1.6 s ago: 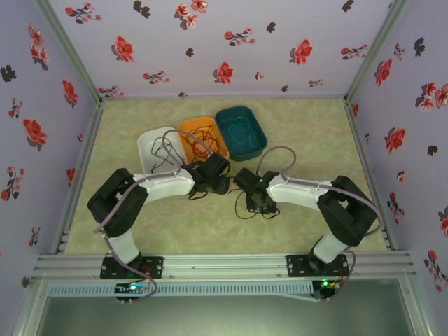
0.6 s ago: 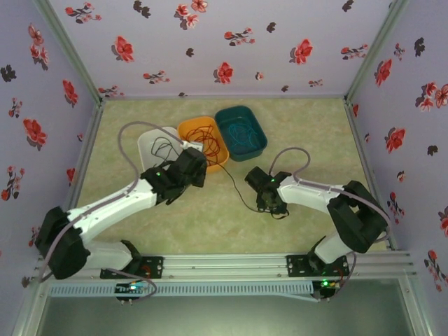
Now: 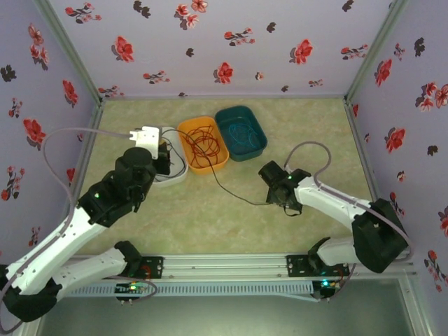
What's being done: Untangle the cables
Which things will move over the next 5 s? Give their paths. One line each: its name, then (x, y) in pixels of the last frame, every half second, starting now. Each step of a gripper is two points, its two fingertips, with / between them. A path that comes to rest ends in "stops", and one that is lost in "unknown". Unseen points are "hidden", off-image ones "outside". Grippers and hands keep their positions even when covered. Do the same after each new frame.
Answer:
black cable: (213, 170) (189, 156) (165, 143) (147, 133) (153, 140) (160, 148) (164, 153) (166, 155) (167, 157) stops
robot's left gripper: (160, 140)/(160, 140) (119, 118)/(119, 118) (106, 96)/(107, 96) (110, 89)/(111, 89) (108, 98)/(109, 98) (126, 117)/(127, 117) (143, 131)/(143, 131) (152, 135)/(152, 135) (157, 140)/(157, 140) (157, 145)/(159, 146) (148, 135)/(161, 139)
robot's right gripper: (276, 198)/(294, 202) (290, 187)/(315, 195) (290, 184)/(316, 192) (289, 183)/(315, 190) (287, 182)/(313, 189) (285, 181)/(311, 189) (284, 181)/(310, 189) (284, 183)/(309, 191) (283, 182)/(308, 190) (282, 182)/(308, 190) (282, 179)/(308, 186)

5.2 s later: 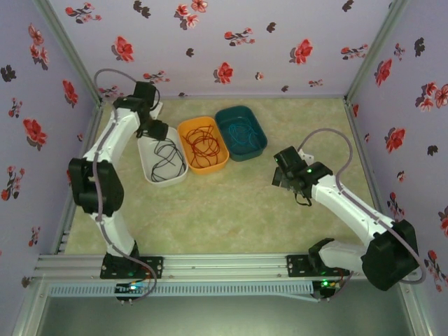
robot's left gripper: (141, 130)/(160, 135) (116, 147)/(144, 146) (101, 168)/(129, 159) (94, 175)/(120, 163) (108, 171)/(133, 163) (118, 165)/(143, 162) (126, 160)/(151, 159) (130, 153)/(153, 154) (124, 155)/(148, 154) stops
robot's right gripper: (283, 178)/(309, 185) (292, 171)/(319, 179) (302, 163)/(329, 171) (311, 155)/(337, 164) (309, 154)/(334, 161) (312, 158)/(337, 167) (312, 158)/(337, 166) (309, 157)/(334, 164) (302, 158)/(326, 163) (301, 152)/(324, 156) (305, 153)/(328, 158)

